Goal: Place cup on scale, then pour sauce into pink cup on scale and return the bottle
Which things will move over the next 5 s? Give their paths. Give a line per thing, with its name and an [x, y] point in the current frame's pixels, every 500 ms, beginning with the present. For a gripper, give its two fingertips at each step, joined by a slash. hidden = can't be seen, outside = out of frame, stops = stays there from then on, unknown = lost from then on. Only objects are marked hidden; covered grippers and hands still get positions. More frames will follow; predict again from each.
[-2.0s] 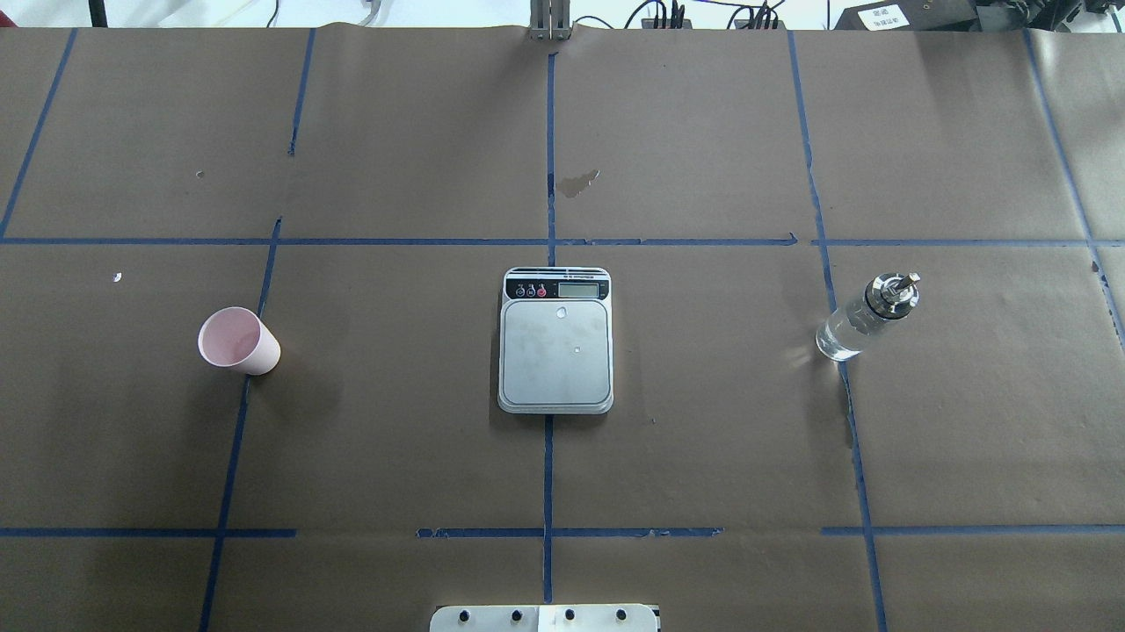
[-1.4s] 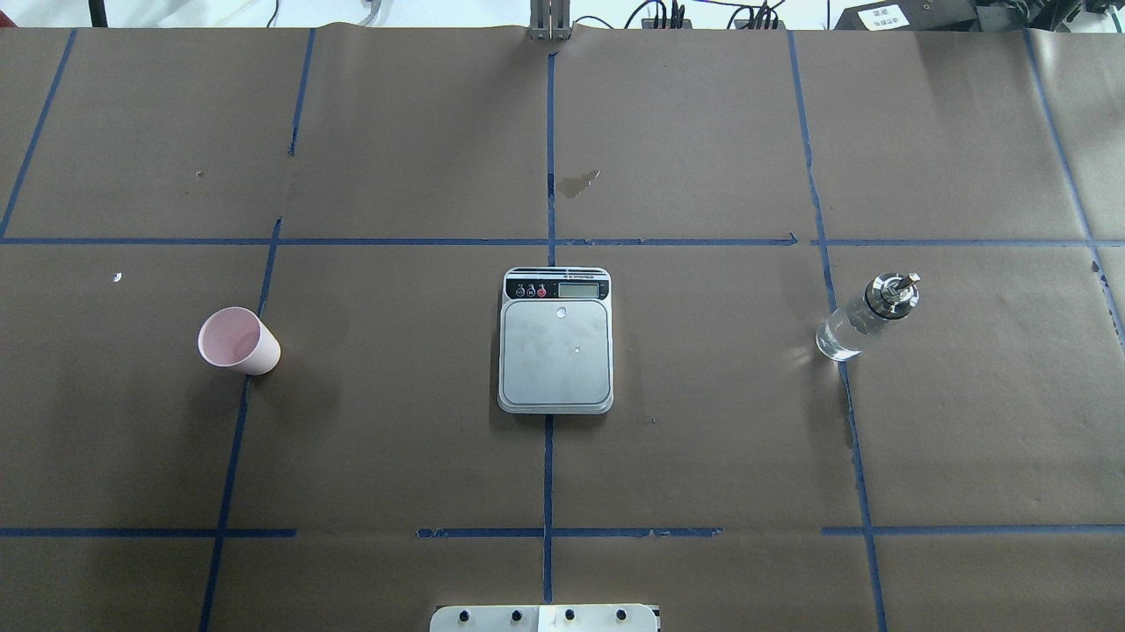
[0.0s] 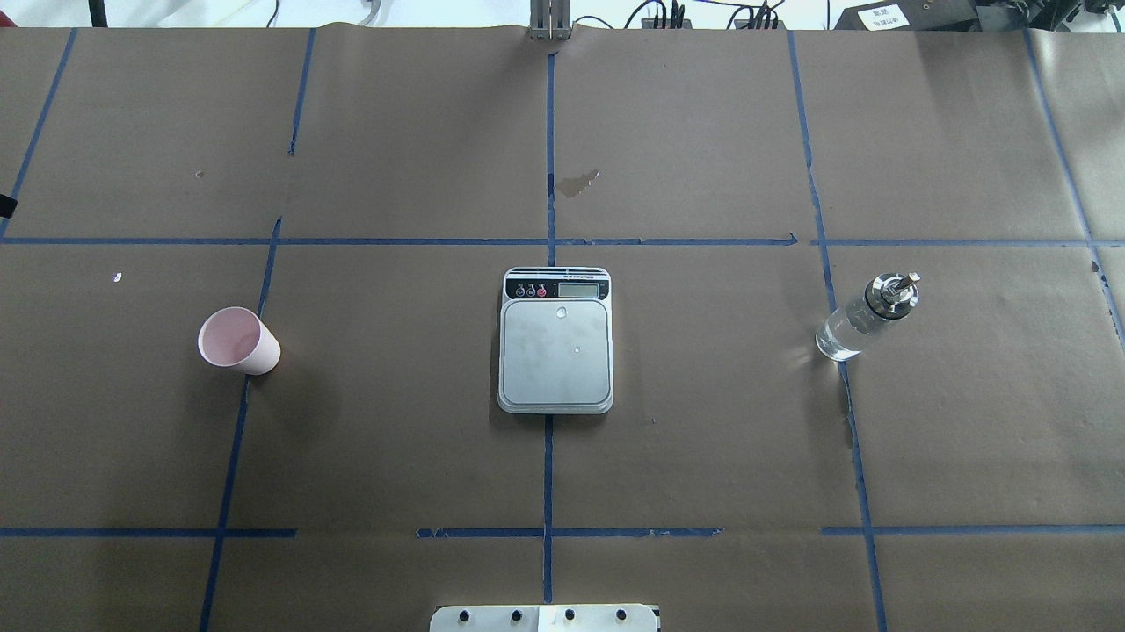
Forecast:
pink cup: [239, 341] [239, 341] [239, 341] [239, 341] [239, 341] [257, 329] [376, 304] [505, 300] [545, 326] [554, 334] [554, 335]
robot's left gripper: outside/[11, 210] [56, 241]/[118, 244] [146, 300]/[209, 297] [167, 324]/[230, 322] [190, 340]/[229, 340] [219, 337]/[221, 337] [337, 291]/[339, 290] [509, 315]/[511, 314] [524, 339]/[526, 338] stops
robot's right gripper: outside outside outside outside outside outside outside [1123, 255]/outside [1121, 255]/outside stops

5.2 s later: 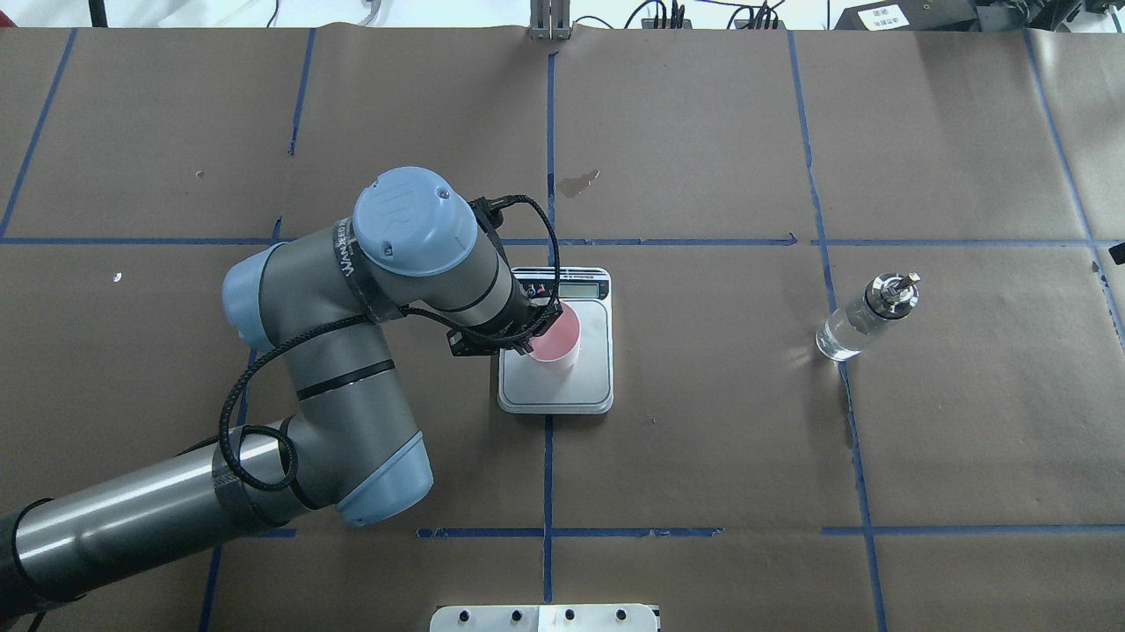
robot's left gripper: [524, 343]/[526, 342] [524, 343]/[539, 337] [514, 306]/[552, 290] [482, 288]/[525, 270] [397, 222]/[441, 209] [286, 151]/[332, 145] [205, 147]/[253, 148] [176, 149]/[226, 151] [155, 156]/[207, 160] stops
robot's right gripper: [1114, 257]/outside [1112, 257]/outside [1061, 241]/[1117, 229] [993, 274]/[1052, 264] [917, 345]/[978, 335] [857, 365]/[922, 361] [867, 333]/[935, 333] [855, 338]/[924, 335] [846, 336]/[915, 332] [836, 336]/[904, 331] [823, 335]/[891, 329]

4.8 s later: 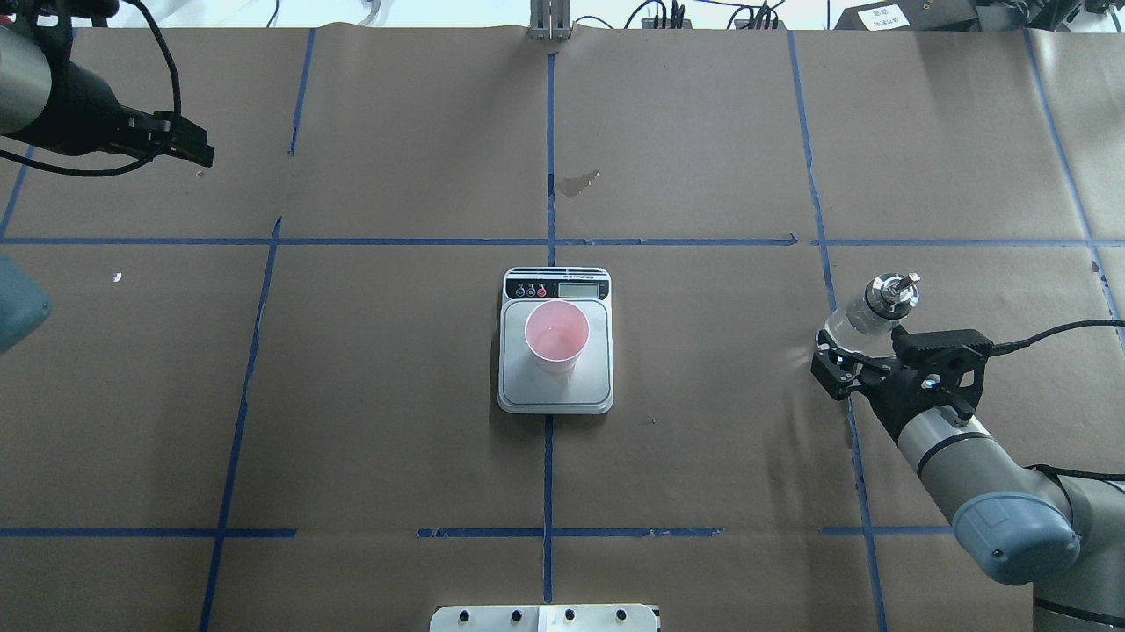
clear glass bottle with metal spout: [867, 318] [867, 318] [867, 318] [867, 318] [866, 317] [864, 313] [851, 297] [788, 285] [718, 280] [709, 289] [700, 299]
robot's left gripper: [152, 151]/[208, 156] [153, 150]/[208, 155] [154, 150]/[210, 155] [154, 150]/[210, 155] [155, 150]/[210, 155] [155, 149]/[211, 155] [156, 149]/[211, 154] [152, 146]/[208, 151] [133, 135]/[189, 140] [93, 127]/[150, 138] [87, 129]/[144, 141]
robot's right gripper: [823, 335]/[891, 329] [824, 338]/[890, 330] [824, 337]/[890, 328] [816, 319]/[882, 312] [819, 313]/[885, 305] [829, 301]/[878, 294] [816, 282]/[864, 271] [751, 264]/[800, 250] [695, 274]/[744, 255] [668, 307]/[709, 280] [675, 314]/[704, 281]

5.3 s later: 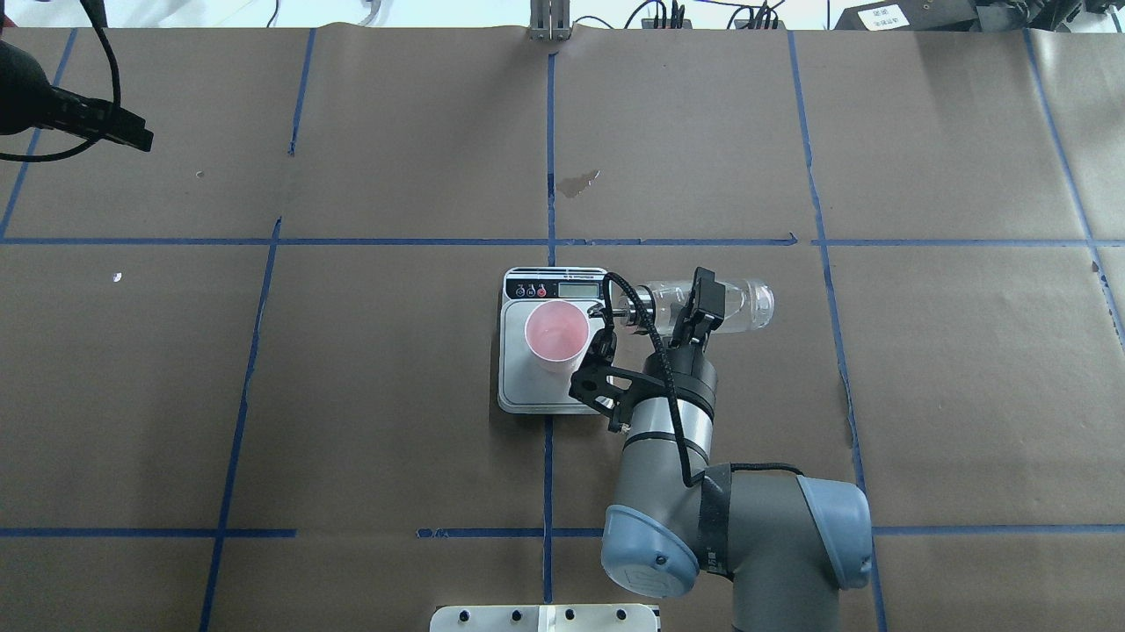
clear glass bottle with metal spout: [694, 305] [690, 293] [686, 279] [682, 267] [684, 262] [686, 257] [691, 251] [684, 268] [693, 294] [762, 307] [834, 318]
robot's right gripper: [682, 308]/[703, 273] [682, 293]/[693, 258] [678, 281]/[681, 246] [678, 267]/[673, 233] [686, 263]/[675, 230] [687, 262]/[674, 229] [689, 255]/[679, 221] [678, 265]/[696, 232] [653, 287]/[701, 271] [735, 286]/[788, 286] [815, 305]/[865, 311]

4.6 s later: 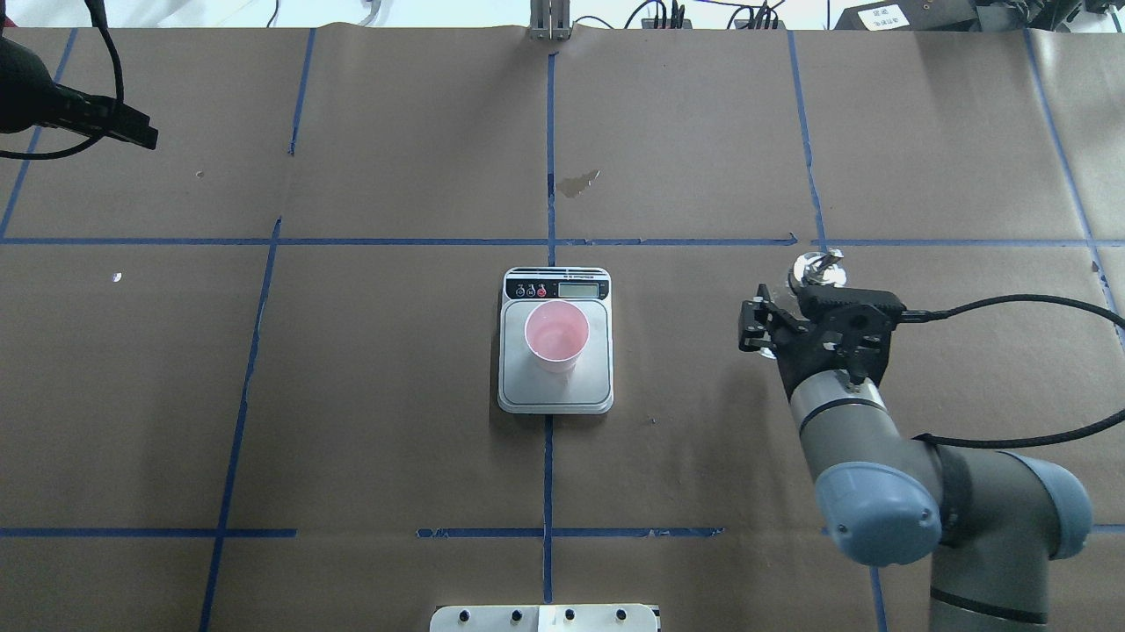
clear glass bottle with metal spout: [796, 305] [849, 323] [856, 330] stops
robot's left gripper: [94, 126]/[151, 138] [95, 123]/[152, 135] [94, 122]/[151, 134] [94, 122]/[151, 134] [94, 122]/[151, 134] [92, 120]/[149, 132] [88, 118]/[146, 130] [84, 119]/[142, 131] [84, 133]/[139, 147] [47, 148]/[92, 168] outside
robot's right gripper: [764, 291]/[816, 295] [820, 309]/[869, 314] [824, 313]/[873, 319] [825, 315]/[873, 321] [824, 317]/[874, 322] [815, 321]/[884, 328] [802, 345]/[871, 350] [828, 386]/[900, 388] [889, 415]/[965, 413] [961, 381]/[1038, 368] [1061, 311]/outside

